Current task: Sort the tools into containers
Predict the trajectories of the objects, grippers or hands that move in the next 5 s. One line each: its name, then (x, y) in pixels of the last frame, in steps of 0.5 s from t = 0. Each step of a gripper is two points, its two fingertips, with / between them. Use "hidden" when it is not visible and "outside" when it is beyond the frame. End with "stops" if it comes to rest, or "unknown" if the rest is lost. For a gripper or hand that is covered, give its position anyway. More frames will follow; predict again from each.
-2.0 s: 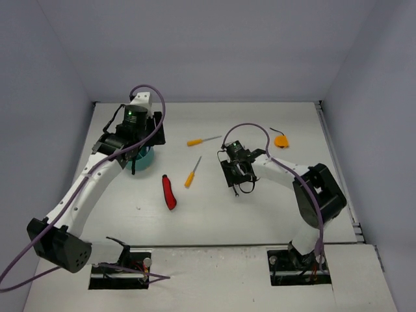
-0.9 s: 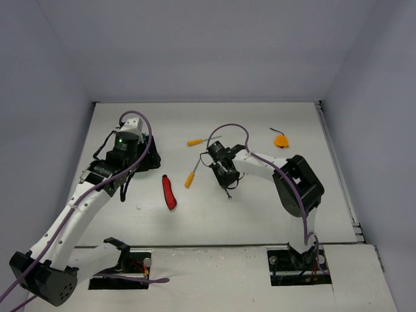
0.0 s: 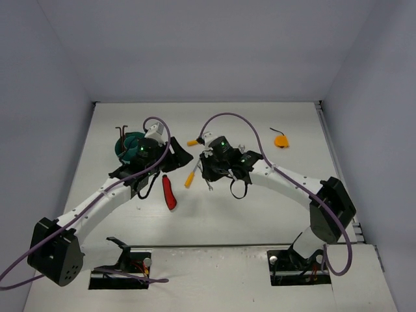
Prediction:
small silver wrench: (205, 177) (203, 173) (203, 173) (171, 141) (150, 134) hidden (144, 142) (144, 142) (144, 142) (144, 142) hidden
robot's left gripper: (180, 160)/(192, 156) (191, 159)/(202, 156) (202, 160)/(203, 159) (174, 132)/(176, 132) (147, 118)/(149, 118) (142, 133)/(146, 133) (129, 121)/(144, 120) (115, 138)/(133, 136) (125, 149)/(141, 148) (135, 150)/(150, 147) (178, 149)/(191, 147)
robot's right gripper: (203, 176)/(205, 175) (201, 170)/(203, 169) (200, 170)/(202, 169) (213, 166)/(224, 162) (225, 175)/(235, 171) (234, 174)/(245, 170) (240, 159)/(252, 158) (241, 160)/(250, 159) (241, 159)/(248, 158) (242, 158)/(244, 158) (241, 161)/(244, 160)

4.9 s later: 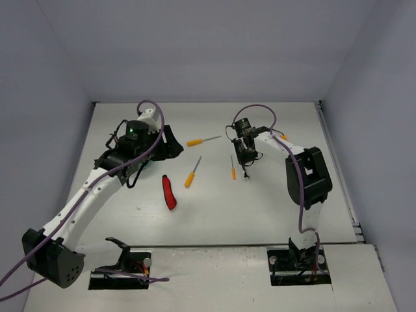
larger silver wrench: (242, 165) (234, 163) (225, 161) (210, 155) (189, 148) (148, 132) (139, 132) (141, 135) (141, 135) (143, 137) (145, 138)
robot's left gripper: (168, 150)/(182, 148) (197, 147)/(209, 145) (210, 144)/(222, 142) (218, 145)/(222, 145) (207, 142)/(209, 141) (136, 107)/(138, 107) (137, 120)/(140, 120) (139, 117)/(141, 117) (137, 119)/(140, 118) (139, 118)/(141, 117) (138, 124)/(145, 122)
robot's right gripper: (242, 163)/(244, 163) (229, 159)/(232, 158) (221, 156)/(224, 155) (219, 157)/(221, 156) (215, 156)/(226, 152) (224, 161)/(236, 157) (224, 164)/(237, 161) (224, 166)/(236, 163) (224, 169)/(236, 165) stops

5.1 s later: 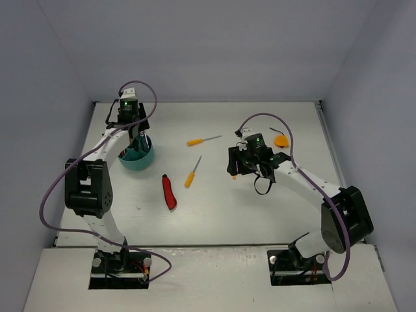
small orange screwdriver: (233, 168) (233, 168) (230, 165) (220, 153) (212, 149) (209, 153) (201, 151) (147, 148) (127, 152) (128, 154) hidden
robot's left gripper: (136, 125)/(145, 123) (144, 121)/(159, 120) (150, 145)/(164, 143) (168, 148)/(181, 145) (195, 141)/(207, 139) (200, 141)/(209, 139) (203, 137)/(205, 137) (129, 131)/(131, 129) (114, 142)/(115, 141) (118, 141)/(121, 138) (124, 136)/(130, 132)
robot's right gripper: (228, 170)/(240, 167) (230, 171)/(239, 169) (231, 174)/(236, 173) (227, 171)/(230, 170) (213, 157)/(216, 156) (210, 159)/(212, 158) (206, 160)/(214, 156) (207, 167)/(220, 161) (211, 171)/(223, 165) (211, 174)/(224, 167) (213, 174)/(226, 168)

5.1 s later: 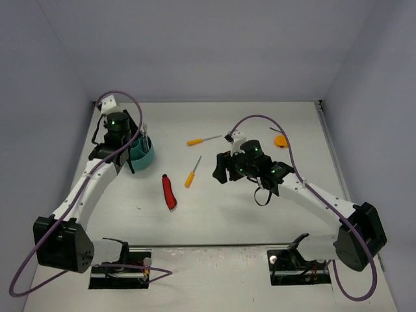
large yellow-handled screwdriver: (192, 173) (192, 173) (192, 173) (192, 173) (192, 172) (177, 140) (138, 151) (124, 144) (124, 146) (123, 149) (125, 155)
robot's left gripper: (129, 130)/(136, 127) (181, 144)/(189, 146) (197, 156)/(206, 159) (198, 163)/(203, 165) (197, 164)/(199, 164) (175, 124)/(177, 124) (126, 140)/(128, 139) (108, 137)/(109, 135) (108, 139)/(109, 137) (110, 144)/(111, 142) (112, 149)/(116, 142)
robot's right gripper: (213, 175)/(226, 169) (218, 180)/(231, 174) (221, 185)/(235, 179) (222, 187)/(236, 182) stops

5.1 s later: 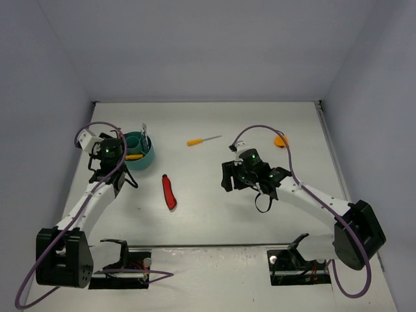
large yellow-handled screwdriver: (203, 140) (203, 140) (203, 140) (203, 140) (202, 141) (202, 153) (206, 167) stops
robot's left gripper: (112, 147)/(117, 139) (112, 147)/(122, 137) (163, 119)/(177, 120) (192, 136)/(201, 142) (194, 143)/(202, 147) (196, 169)/(200, 170) (202, 180)/(213, 180) (182, 161)/(195, 159) (148, 159)/(168, 157) (136, 167)/(158, 165) (147, 166)/(167, 162)
robot's right gripper: (222, 184)/(236, 180) (221, 181)/(235, 177) (221, 170)/(235, 169) (226, 181)/(239, 179) (227, 186)/(240, 183) (228, 185)/(241, 183) (228, 184)/(241, 182) (218, 175)/(232, 173) (203, 179)/(215, 177) (201, 176)/(209, 175) (209, 183)/(213, 181)

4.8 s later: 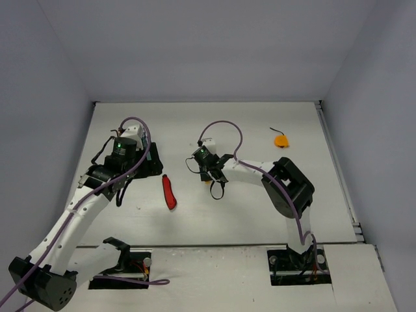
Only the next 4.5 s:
large yellow-handled screwdriver: (206, 168) (204, 161) (202, 167) (200, 166) (200, 166) (157, 147) (132, 145) (125, 149) (124, 155) (124, 155)
robot's left gripper: (141, 168)/(162, 166) (159, 163)/(176, 157) (180, 152)/(195, 147) (184, 151)/(196, 146) (194, 144)/(196, 144) (146, 130)/(148, 128) (105, 137)/(107, 135) (108, 139)/(109, 137) (108, 145)/(116, 134) (133, 143)/(149, 136)
robot's right gripper: (204, 177)/(208, 176) (208, 172)/(212, 170) (205, 176)/(209, 174) (203, 174)/(206, 172) (201, 175)/(207, 170) (204, 177)/(217, 168) (215, 174)/(228, 166) (217, 175)/(231, 168) (217, 175)/(230, 168) (217, 179)/(230, 172)

